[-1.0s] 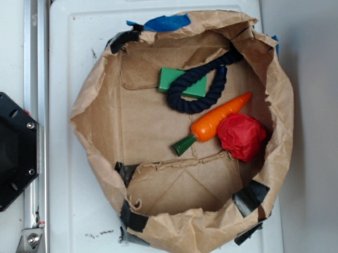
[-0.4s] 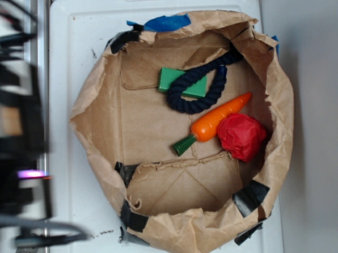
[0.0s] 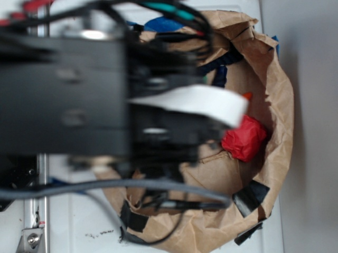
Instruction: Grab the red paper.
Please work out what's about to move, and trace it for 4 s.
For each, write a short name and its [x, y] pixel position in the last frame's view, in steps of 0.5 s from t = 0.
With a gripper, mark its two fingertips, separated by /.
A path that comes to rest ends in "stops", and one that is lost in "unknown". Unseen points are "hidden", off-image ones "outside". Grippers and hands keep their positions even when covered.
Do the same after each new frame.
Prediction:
black robot gripper: [182, 84]/[180, 148] [213, 85]/[211, 143] [210, 90]/[205, 143] [201, 122]/[192, 168] [221, 97]/[216, 143] [232, 94]/[226, 140] [238, 107]/[234, 154] [250, 111]/[245, 157] [243, 111]/[236, 150]

